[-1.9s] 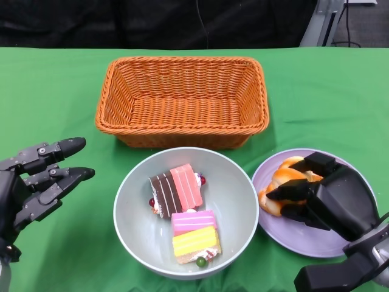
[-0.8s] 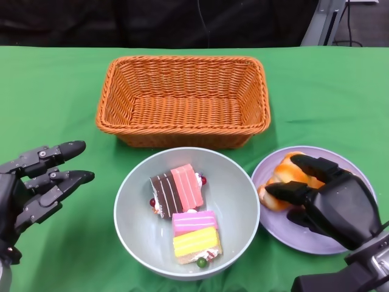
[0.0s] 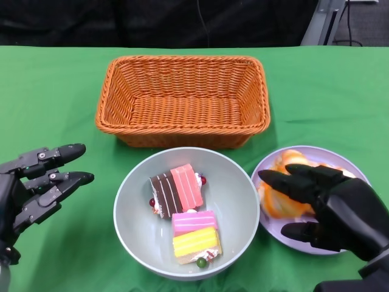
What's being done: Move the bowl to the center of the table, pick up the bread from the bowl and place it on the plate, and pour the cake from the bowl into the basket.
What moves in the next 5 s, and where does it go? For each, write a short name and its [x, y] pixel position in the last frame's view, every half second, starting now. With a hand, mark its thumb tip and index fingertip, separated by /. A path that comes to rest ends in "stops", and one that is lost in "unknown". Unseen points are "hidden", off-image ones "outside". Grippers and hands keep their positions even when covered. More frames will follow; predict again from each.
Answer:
golden bread roll: [288, 185] [291, 190] [293, 193] stops
left robot hand: [81, 180]/[84, 148] [82, 180]/[85, 149] [83, 181]/[88, 149] [90, 184]/[96, 152] [102, 194]/[112, 160] [104, 210]/[125, 168] [106, 226]/[139, 176] [124, 248]/[156, 211] [141, 270]/[173, 246] [152, 282]/[181, 265] [151, 278]/[178, 260]
right robot hand: [282, 230]/[259, 173] [270, 217]/[259, 157] [267, 201]/[262, 147] [278, 184]/[272, 155] [286, 175]/[284, 169] [285, 166]/[284, 160] [285, 157]/[284, 152] [283, 157]/[282, 152] [280, 157]/[280, 153] [278, 159]/[277, 155] [276, 164]/[274, 159]

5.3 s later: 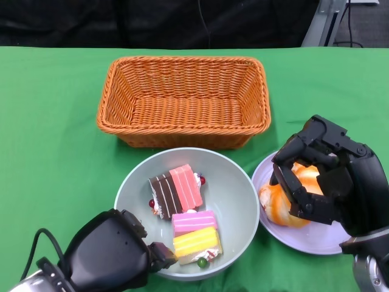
pale blue bowl: [187, 214] [190, 202] [185, 199] [178, 199] [182, 181] [190, 148] [181, 112] [186, 87] [191, 62] [215, 47] [233, 38]
brown and pink cake: [176, 192] [188, 179] [186, 179] [180, 182] [185, 163] [194, 131] [181, 99] [183, 77] [185, 55] [208, 47] [222, 40]
yellow and pink cake: [196, 237] [199, 226] [194, 223] [187, 223] [192, 209] [203, 177] [193, 141] [199, 113] [205, 85] [226, 72] hidden
left robot hand: [151, 275]/[175, 260] [147, 257]/[167, 248] [138, 251]/[155, 240] [127, 248]/[142, 233] [129, 232]/[140, 223] [138, 205]/[146, 195] [136, 167]/[149, 154] [150, 141]/[162, 121] [163, 116]/[176, 89] [191, 103]/[198, 69] [216, 91]/[216, 49]
right robot hand: [274, 165]/[273, 161] [272, 170]/[271, 165] [272, 173]/[270, 168] [272, 175]/[270, 170] [271, 177]/[269, 172] [270, 180]/[268, 175] [266, 186]/[264, 181] [261, 189]/[260, 183] [257, 192]/[257, 186] [255, 191]/[255, 185] [253, 194]/[252, 188]

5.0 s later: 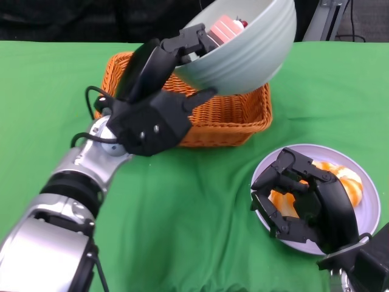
pale blue bowl: [233, 38] [230, 38] [226, 38] [213, 40] [202, 44] [191, 39] [191, 37] [194, 34] [196, 21] [180, 26] [174, 41]
brown and pink cake: [222, 40] hidden hidden hidden [164, 108] [166, 104] stops
left robot hand: [216, 91]/[216, 49] [216, 74]/[211, 39] [217, 56]/[207, 30] [212, 40]/[196, 22] [195, 29]/[177, 24] [172, 18]/[164, 30] [169, 14]/[163, 29] [171, 12]/[165, 27] [194, 33]/[178, 15] [187, 84]/[179, 38] [161, 101]/[170, 73]
right robot hand: [253, 194]/[252, 188] [252, 195]/[250, 189] [251, 196]/[249, 190] [251, 196]/[249, 191] [250, 198]/[247, 193] [249, 200]/[247, 194] [248, 201]/[246, 195] [248, 201]/[246, 195] [247, 201]/[246, 195] [248, 200]/[246, 194] [249, 197]/[247, 191]

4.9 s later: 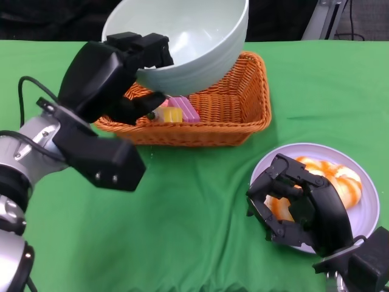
pale blue bowl: [175, 38] [170, 53] [164, 102] [158, 172] [155, 191] [153, 196] [152, 200] [155, 200] stops
left robot hand: [164, 96]/[171, 64] [151, 123]/[162, 108] [137, 173]/[149, 167] [123, 235]/[136, 232] [120, 251]/[133, 248] [120, 254]/[133, 251] [121, 259]/[137, 244] [131, 266]/[156, 194] [137, 233]/[159, 151] [142, 175]/[153, 114] [151, 160]/[161, 130]
right robot hand: [249, 199]/[247, 193] [250, 189]/[248, 183] [251, 186]/[250, 180] [254, 187]/[252, 181] [254, 188]/[253, 182] [254, 189]/[253, 183] [255, 191]/[253, 184] [254, 193]/[253, 186] [254, 195]/[253, 188] [254, 196]/[252, 190] [252, 200]/[251, 194]

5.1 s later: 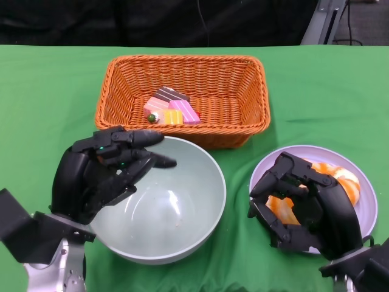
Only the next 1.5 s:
left robot hand: [153, 159]/[163, 136] [158, 190]/[164, 201] [170, 194]/[177, 206] [172, 197]/[179, 208]
right robot hand: [251, 201]/[250, 195] [243, 207]/[243, 201] [240, 211]/[239, 206] [239, 214]/[239, 209]

